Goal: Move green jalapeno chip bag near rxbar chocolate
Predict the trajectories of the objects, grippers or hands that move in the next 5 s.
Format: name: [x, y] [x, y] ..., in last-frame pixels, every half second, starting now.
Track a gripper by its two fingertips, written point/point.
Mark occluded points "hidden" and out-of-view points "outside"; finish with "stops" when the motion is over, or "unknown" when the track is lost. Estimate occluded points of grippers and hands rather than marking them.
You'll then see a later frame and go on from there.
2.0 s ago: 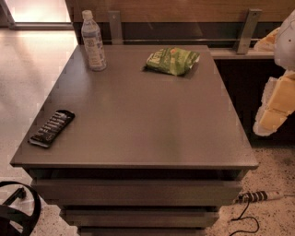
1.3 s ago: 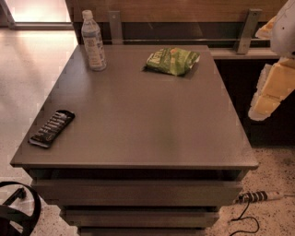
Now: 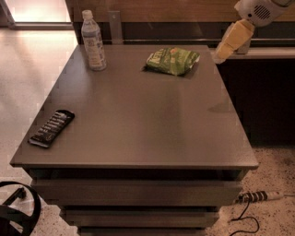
robot gripper with yellow fingers: [217, 61]/[239, 24] [208, 60]/[229, 27] [195, 63]/[212, 34] [183, 68]/[197, 42] [176, 73]/[188, 47] [173, 74]/[183, 49] [170, 73]/[179, 50] [170, 77]/[178, 54] [170, 78]/[177, 57] [170, 75]/[176, 59] [172, 72]/[175, 60]

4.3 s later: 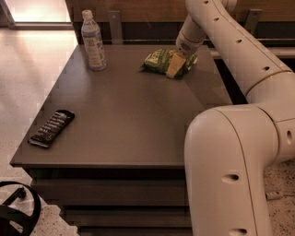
green jalapeno chip bag: [170, 62] [169, 60] [169, 58] [169, 56] [173, 53] [176, 50] [174, 51] [165, 58] [154, 66] [143, 75] [130, 83]
robot gripper with yellow fingers: [170, 77]/[176, 59] [171, 73]/[175, 60] [173, 70]/[175, 61] [175, 66]/[176, 61] [178, 62]/[179, 56] [182, 57]/[182, 52] [182, 59]/[181, 53] [175, 66]/[173, 60] [167, 74]/[165, 66] [159, 81]/[155, 73] [149, 87]/[144, 77]

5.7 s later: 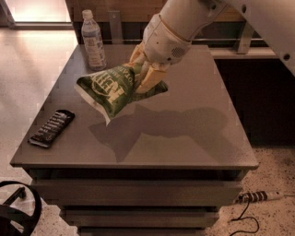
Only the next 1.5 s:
green jalapeno chip bag: [118, 89] [113, 92] stops
robot gripper with yellow fingers: [139, 91]/[132, 81] [135, 93]/[127, 83] stops

